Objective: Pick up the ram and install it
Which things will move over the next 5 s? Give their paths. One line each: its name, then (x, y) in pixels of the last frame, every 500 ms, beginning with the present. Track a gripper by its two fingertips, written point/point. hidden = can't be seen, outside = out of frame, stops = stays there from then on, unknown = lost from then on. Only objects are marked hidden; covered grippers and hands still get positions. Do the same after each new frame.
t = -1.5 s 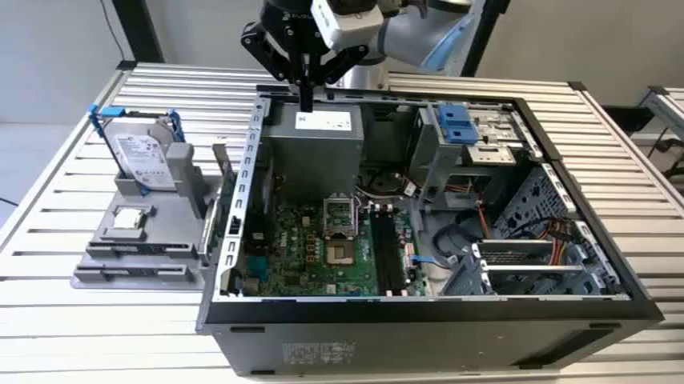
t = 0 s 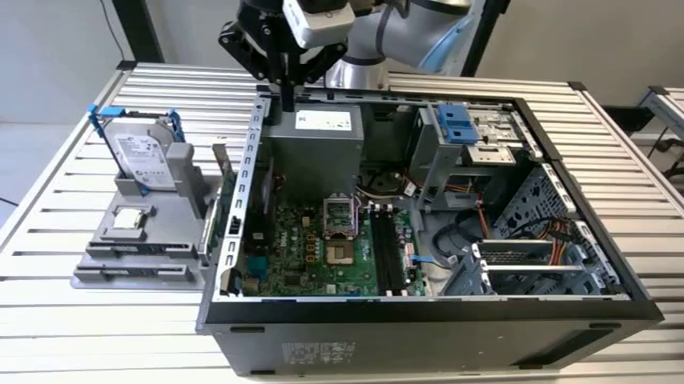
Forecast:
black gripper: (285, 111)/(292, 111) (265, 110)/(272, 110) (245, 110)/(252, 110) (225, 109)/(232, 109) (205, 109)/(212, 109) (184, 108)/(192, 108) (164, 108)/(171, 108) (143, 108)/(150, 108) (127, 114)/(134, 114) (114, 123)/(121, 124) (101, 133)/(108, 134)

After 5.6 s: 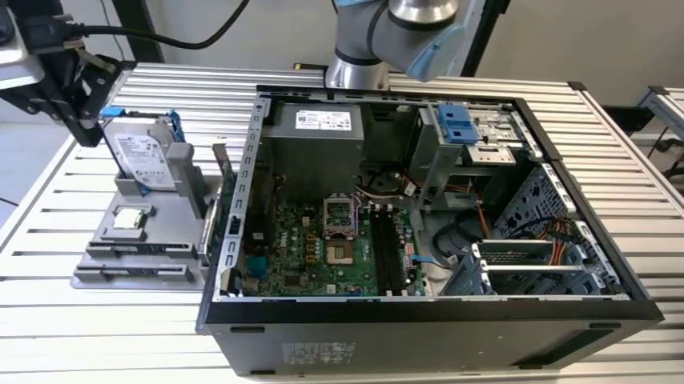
black gripper: (85, 145)/(93, 146) (75, 152)/(83, 153) (65, 158)/(72, 159) (54, 165)/(62, 166) (49, 167)/(57, 169) stops

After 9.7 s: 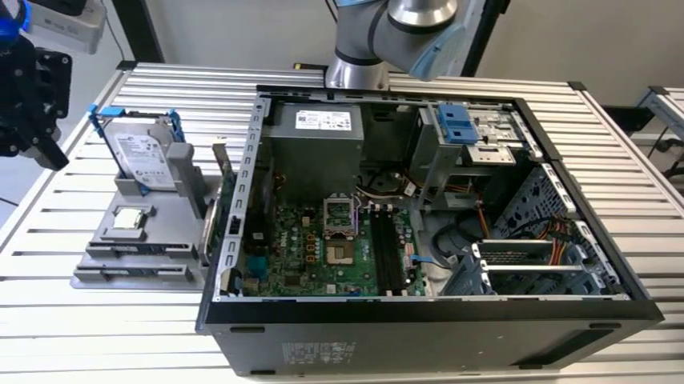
black gripper: (58, 170)/(65, 163) (59, 170)/(66, 163) (59, 170)/(66, 163) (58, 170)/(67, 162) (57, 172)/(68, 160) (61, 180)/(75, 160) (66, 190)/(82, 161) (71, 195)/(86, 168) (75, 200)/(90, 174) (79, 206)/(94, 179) (83, 211)/(97, 184)

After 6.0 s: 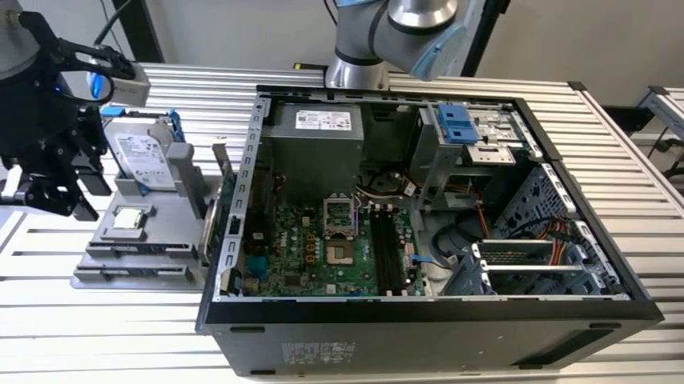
black gripper: (91, 221)/(105, 194) (98, 232)/(111, 206) (97, 246)/(110, 219) (101, 252)/(113, 225) (104, 257)/(116, 229) (108, 259)/(120, 231) (113, 261)/(124, 233) (117, 263)/(128, 235) (121, 265)/(133, 237) (125, 268)/(136, 241) (127, 272)/(138, 244)

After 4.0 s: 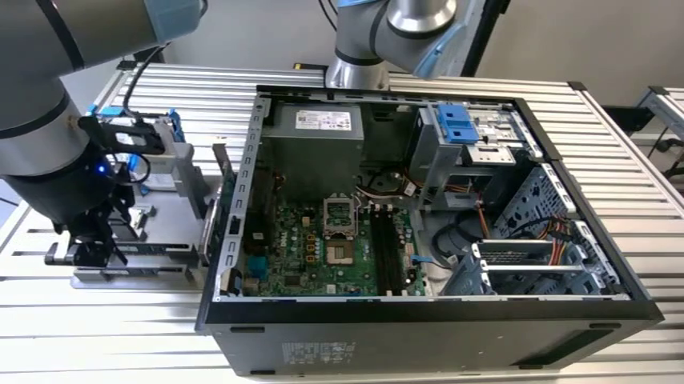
RAM stick: (131, 271) (131, 271) (131, 271) (131, 271) (131, 271) (131, 271) (131, 271) (131, 270) (126, 262) (121, 255) (116, 248)
black gripper: (121, 265)/(133, 237) (125, 268)/(136, 241) (127, 272)/(138, 244) (129, 275)/(139, 247) (131, 278)/(141, 253) (133, 281)/(143, 256) (136, 278)/(142, 262) (137, 273)/(139, 266) (132, 265)/(134, 259) (127, 258)/(130, 252) (122, 251)/(125, 245)

